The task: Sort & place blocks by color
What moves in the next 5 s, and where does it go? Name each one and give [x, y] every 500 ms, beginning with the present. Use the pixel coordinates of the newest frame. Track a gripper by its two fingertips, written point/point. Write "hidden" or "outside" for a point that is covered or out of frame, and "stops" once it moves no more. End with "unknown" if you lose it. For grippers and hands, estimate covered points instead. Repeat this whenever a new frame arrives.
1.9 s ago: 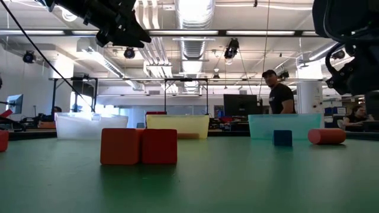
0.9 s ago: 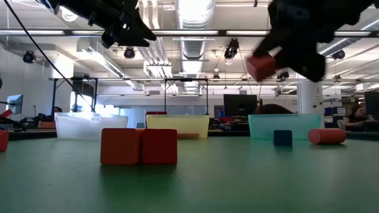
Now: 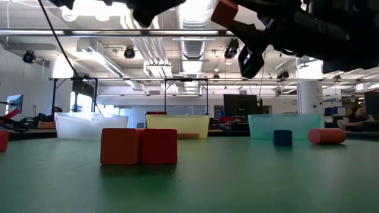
orange cube: [224, 12] [225, 6] [222, 7] [222, 9] [212, 18] [186, 51] [170, 80] [169, 73] [165, 78] [164, 96] [170, 93]
robot's left gripper: outside outside [223, 0]/outside [224, 6]/[227, 8] [219, 11]/[220, 13] [181, 66]/[182, 69] [165, 78]/[167, 79] [170, 72]/[171, 72] [165, 79]/[166, 79] [164, 96]/[165, 97] [167, 93]/[169, 94]
robot's right gripper: [227, 3]/[221, 18] [226, 0]/[220, 15] outside/[219, 14] [223, 0]/[218, 15] outside/[217, 21] outside/[228, 23] [231, 15]/[226, 39] [223, 75]/[229, 85] [227, 72]/[234, 78] [228, 74]/[235, 80] [230, 77]/[235, 80]

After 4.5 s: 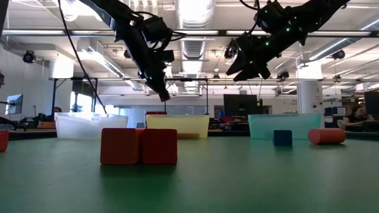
orange cube: [164, 96] [170, 93] [176, 88] [178, 87] [166, 92] [165, 89] [133, 102] [135, 131] hidden hidden hidden
robot's left gripper: [164, 96]/[165, 97] [167, 93]/[169, 94] [178, 86]/[177, 88] [179, 86]/[178, 87] [167, 93]/[166, 92] [166, 91]/[165, 89] [134, 107]/[134, 103] [134, 127]/[135, 122] [124, 95]/[126, 93] [97, 108]/[103, 110] [89, 120]/[96, 122]
robot's right gripper: [228, 74]/[235, 80] [230, 77]/[235, 80] [233, 82]/[236, 83] [232, 81]/[235, 83] [232, 82]/[235, 83] [232, 82]/[236, 83] [232, 81]/[235, 83] [231, 80]/[235, 83] stops

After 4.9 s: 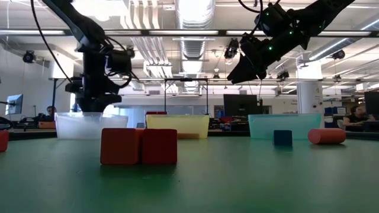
blue cylinder: hidden hidden hidden hidden [115, 96] [150, 62] [184, 28] [193, 25] [196, 34] [237, 70] [271, 112]
robot's left gripper: [88, 119]/[95, 122] [89, 124]/[98, 128] [90, 128]/[97, 131] [92, 126]/[96, 128] [121, 88]/[125, 88] [170, 14]/[170, 10] [188, 19]/[189, 15] [194, 25]/[196, 21] [194, 27]/[196, 21] [194, 40]/[197, 35] [194, 41]/[196, 35]
robot's right gripper: [229, 79]/[233, 82] [229, 79]/[233, 82] [229, 78]/[233, 82] [229, 78]/[233, 82] [224, 73]/[228, 77] [198, 43]/[200, 51] [191, 29]/[193, 38] [191, 29]/[192, 37] [191, 34]/[192, 38] [234, 86]/[237, 85] [269, 101]/[277, 99]

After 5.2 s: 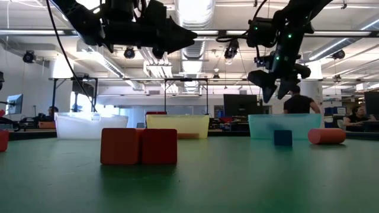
orange cube: hidden hidden hidden hidden hidden hidden hidden [128, 102] [104, 93] hidden hidden
blue cylinder: [276, 127] [283, 131] [287, 134] stops
robot's left gripper: [194, 42]/[196, 37] [191, 63]/[194, 56] [160, 98]/[160, 93] [147, 112]/[147, 110] [139, 123]/[138, 122] [131, 139]/[130, 140] [130, 138]/[129, 139] [129, 99]/[130, 100] [92, 100]/[97, 102] [92, 105]/[99, 109] [105, 96]/[113, 98]
robot's right gripper: [267, 102]/[279, 98] [266, 101]/[278, 98] [261, 99]/[272, 97] [260, 99]/[271, 97] [260, 99]/[271, 97] [260, 99]/[271, 97] [260, 99]/[271, 97] [260, 99]/[271, 97] [260, 99]/[270, 97] [259, 99]/[270, 97] [257, 99]/[267, 98]

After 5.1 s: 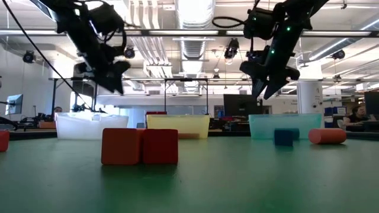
blue cube: [283, 138] [283, 138] [283, 138] [283, 138] [283, 138] [284, 138] [275, 131] [245, 93] [263, 96] hidden hidden
robot's left gripper: [114, 90]/[122, 92] [143, 66]/[149, 65] [147, 58]/[153, 57] [146, 58]/[151, 59] [148, 53]/[154, 53] [149, 53]/[154, 53] [149, 52]/[155, 53] [149, 51]/[155, 51] [150, 52]/[156, 53] [150, 55]/[156, 56] [157, 51]/[162, 48]
robot's right gripper: [254, 98]/[265, 98] [256, 88]/[261, 97] [272, 84]/[286, 90] [282, 115]/[304, 115] [271, 128]/[293, 128] [276, 142]/[297, 140] [270, 139]/[280, 139] [239, 95]/[246, 97] [260, 95]/[265, 94] [268, 108]/[281, 107] [235, 93]/[248, 95]

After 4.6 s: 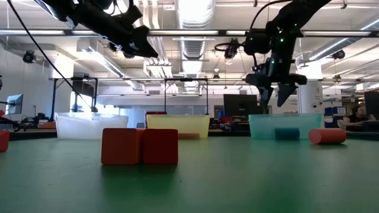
red block: [1, 141] [1, 141] [1, 141] [1, 141] [1, 141] [1, 141] [1, 141] [31, 122] [103, 107] [175, 93] hidden
robot's left gripper: [150, 55]/[157, 55] [158, 49]/[163, 44] [121, 85]/[132, 78] [37, 95]/[55, 92] outside outside outside [37, 121]/[50, 121] [141, 96]/[146, 95] [176, 88]/[180, 88] [172, 100]/[178, 101]
robot's right gripper: [265, 107]/[279, 106] [228, 88]/[239, 90] [214, 75]/[224, 77] [214, 75]/[223, 77] [215, 77]/[224, 79] [216, 78]/[224, 80] [216, 79]/[224, 80] [217, 80]/[225, 81] [223, 85]/[231, 86] [233, 73]/[241, 75] [238, 73]/[245, 76]

